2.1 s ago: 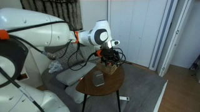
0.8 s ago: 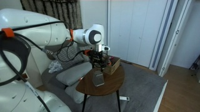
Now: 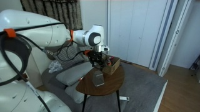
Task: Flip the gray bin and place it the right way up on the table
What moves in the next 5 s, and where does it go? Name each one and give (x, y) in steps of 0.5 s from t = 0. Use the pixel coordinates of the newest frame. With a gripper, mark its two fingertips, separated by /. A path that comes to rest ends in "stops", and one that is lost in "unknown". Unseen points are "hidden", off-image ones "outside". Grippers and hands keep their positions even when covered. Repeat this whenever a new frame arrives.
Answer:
gray mesh bin: (98, 79) (98, 79) (98, 79) (98, 79) (98, 79) (97, 78) (94, 78) (90, 77) (89, 77) (90, 77) (93, 79)
gripper: (101, 70)/(94, 67) (102, 71)/(95, 67) (101, 74)/(96, 70) (100, 76)/(95, 71) (99, 77)/(94, 73) (98, 77)/(95, 74) (95, 76)/(92, 71) (93, 78)/(91, 71) (91, 78)/(92, 71) (92, 78)/(94, 72) (94, 80)/(96, 73)

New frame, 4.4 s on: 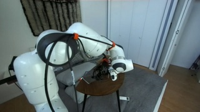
gray mesh bin: (90, 77) (92, 79) (95, 81) (95, 81) (95, 81) (95, 81) (95, 81) (95, 81) (96, 81) (92, 77) (89, 75)
gripper: (92, 78)/(93, 72) (93, 79)/(95, 73) (96, 79)/(99, 72) (94, 75)/(94, 68) (90, 73)/(88, 68) (91, 75)/(87, 71) (90, 76)/(85, 73) (94, 76)/(87, 75) (96, 77)/(91, 77) (96, 75)/(95, 75) (93, 76)/(93, 76)

